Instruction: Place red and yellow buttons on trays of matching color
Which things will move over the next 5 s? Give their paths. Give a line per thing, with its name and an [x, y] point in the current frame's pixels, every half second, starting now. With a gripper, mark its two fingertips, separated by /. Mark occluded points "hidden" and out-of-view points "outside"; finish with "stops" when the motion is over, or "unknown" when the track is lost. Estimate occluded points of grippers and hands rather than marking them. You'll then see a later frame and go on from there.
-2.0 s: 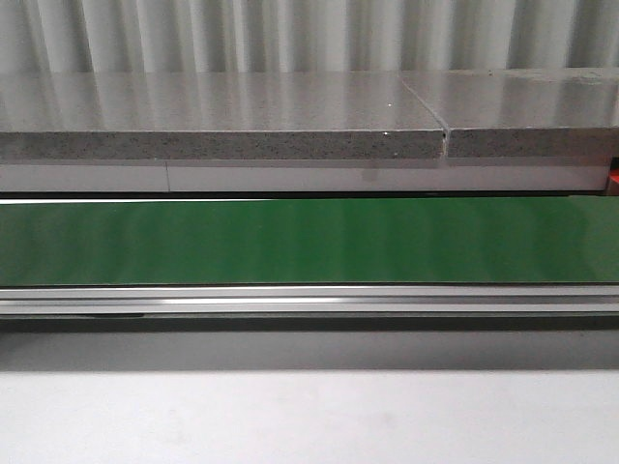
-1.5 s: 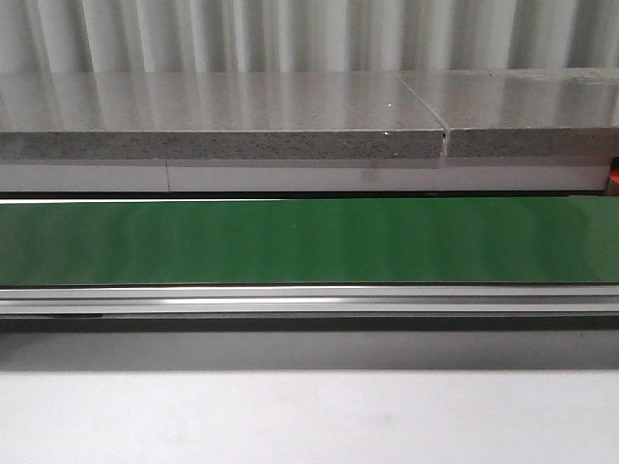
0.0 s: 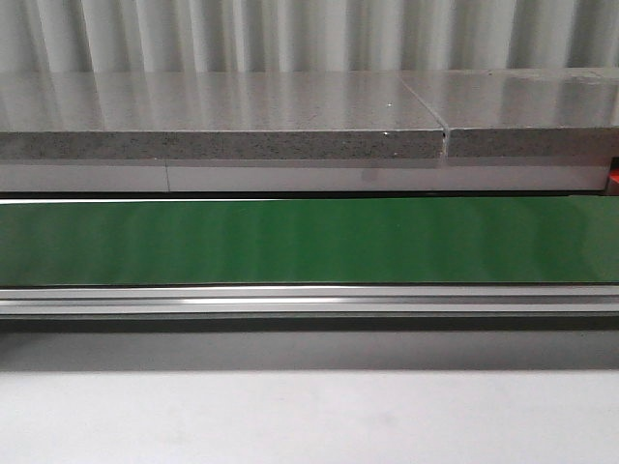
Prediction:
red mushroom push button: hidden hidden hidden hidden [5, 214] [29, 209] [52, 204] [88, 202] [127, 201] [165, 201] [202, 201]

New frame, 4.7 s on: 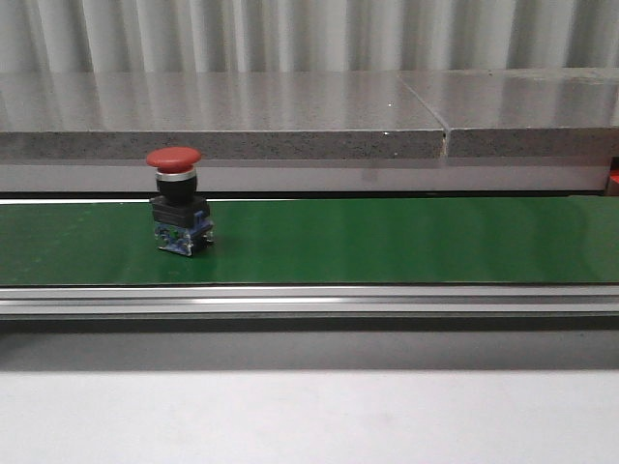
red mushroom push button: [180, 201] [218, 201] [255, 200] [294, 200] [332, 199] [368, 199] [406, 199] [443, 199] [480, 199] [517, 198] [557, 198]
yellow mushroom push button: hidden hidden hidden hidden hidden [0, 207] [25, 203] [49, 199] [81, 198] [116, 198] [153, 197]

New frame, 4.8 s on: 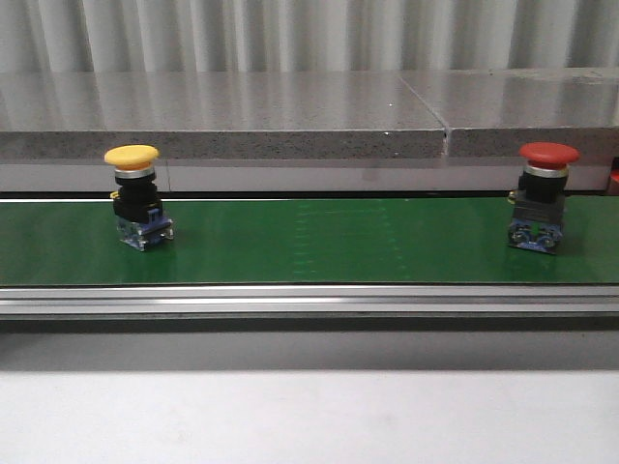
red mushroom push button: [542, 198] [580, 197] [613, 169] hidden hidden hidden hidden hidden hidden hidden hidden
yellow mushroom push button: [138, 197] [175, 197] [211, 196] [247, 196] [284, 196] [321, 195] [358, 195] [394, 195] [434, 195] [474, 194] [515, 194]
robot's right gripper: outside [587, 167]/outside [579, 174]/[617, 174] outside outside outside outside outside outside [600, 169]/outside [509, 172]/[559, 169]

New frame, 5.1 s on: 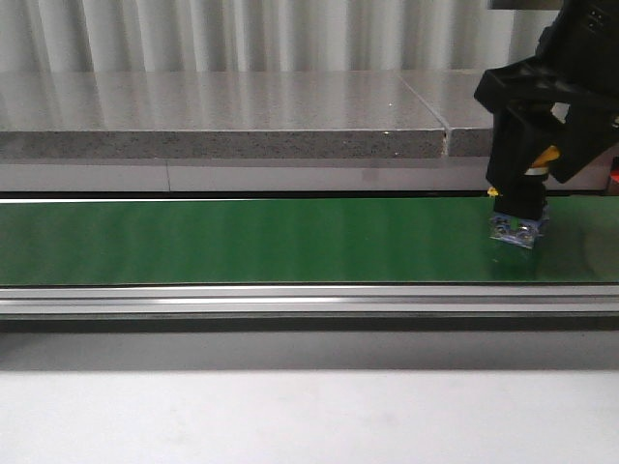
yellow mushroom push button: [523, 194] [556, 194] hidden hidden hidden hidden hidden hidden hidden hidden hidden
robot's right gripper: [504, 175]/[553, 171] [521, 182]/[557, 179] outside outside outside outside outside outside outside stops

